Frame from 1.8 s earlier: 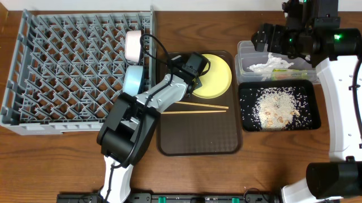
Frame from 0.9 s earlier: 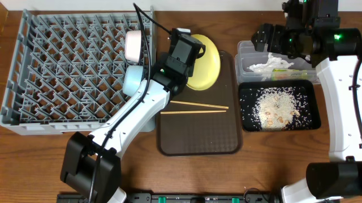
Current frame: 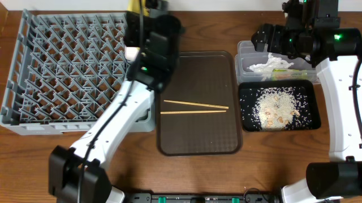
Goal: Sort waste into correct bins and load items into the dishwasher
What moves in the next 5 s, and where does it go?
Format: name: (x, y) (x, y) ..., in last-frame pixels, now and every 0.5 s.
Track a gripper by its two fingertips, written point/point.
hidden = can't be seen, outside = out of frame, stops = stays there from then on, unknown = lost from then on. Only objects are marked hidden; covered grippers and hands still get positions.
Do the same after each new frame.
yellow plate: (139, 24) (97, 29) (97, 34) (96, 38) (96, 43) (102, 51) (106, 60) stops
robot's left gripper: (124, 13)/(125, 13) (83, 15)/(84, 16) (87, 18)/(88, 19) (91, 22)/(92, 22) (88, 26)/(89, 27) (89, 32)/(97, 36) (90, 26)/(109, 29) (153, 48)/(178, 52) (174, 83)/(197, 80) (187, 97)/(203, 90) (184, 103)/(196, 93)

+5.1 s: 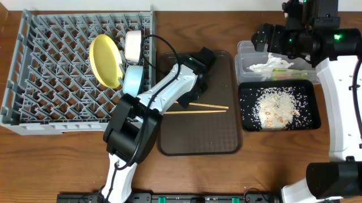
wooden chopstick: (196, 104) (196, 104) (196, 104) (196, 104) (198, 101) (201, 92) (168, 77) (125, 69) (111, 76) (111, 82) (118, 87)
wooden chopstick: (193, 112) (193, 112) (194, 118) (195, 124) (195, 131) (194, 138) stops
robot's left gripper: (184, 103)/(196, 93) (185, 103)/(196, 93) (190, 105)/(201, 96) (187, 111)/(197, 101) (192, 106)/(193, 105) (199, 96)/(200, 95) (170, 52)/(171, 52) (118, 58)/(120, 58) (110, 65)/(111, 66) (112, 71)/(113, 72) (106, 70)/(119, 72)

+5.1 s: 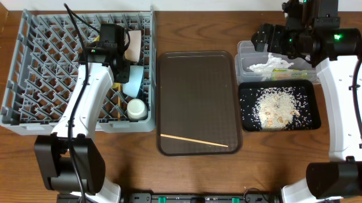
robot's left gripper: (106, 70)/(119, 72) (147, 65)/(162, 72) (190, 121)/(200, 132) (199, 129)/(215, 134) (189, 128)/(205, 124) (180, 126)/(194, 133) (177, 141)/(187, 150) (184, 136)/(193, 146) (185, 139)/(190, 146) (181, 135)/(185, 143) (181, 132)/(184, 141)

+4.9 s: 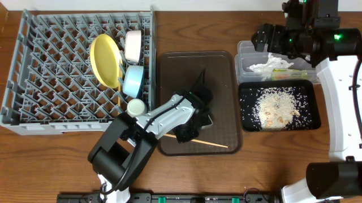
wooden chopstick: (195, 140) (196, 137) (196, 126) (189, 102) (164, 46) (110, 50) (115, 71) (119, 85) stops
robot's left gripper: (181, 133)/(184, 141) (182, 132)/(184, 137) (183, 132)/(184, 133) (181, 113)/(181, 113) (159, 63)/(160, 63) (112, 71)/(114, 71) (111, 84)/(112, 84) (109, 85)/(120, 86) (94, 69)/(114, 69) (75, 74)/(111, 73) (75, 73)/(112, 73)

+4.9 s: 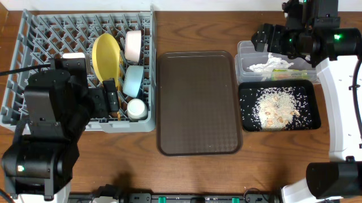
robot's left gripper: (75, 73)/(112, 73) (75, 73)/(112, 73) (76, 73)/(113, 73) (77, 73)/(113, 73) (77, 73)/(113, 73) (77, 73)/(113, 73) (77, 73)/(113, 73) (76, 73)/(113, 73) (63, 80)/(102, 78) (68, 106)/(102, 101) (77, 113)/(108, 108)
robot's right gripper: (253, 39)/(281, 44) (269, 32)/(303, 36) (278, 59)/(312, 60) (267, 105)/(297, 104) (267, 112)/(298, 111) (266, 116)/(296, 116) stops

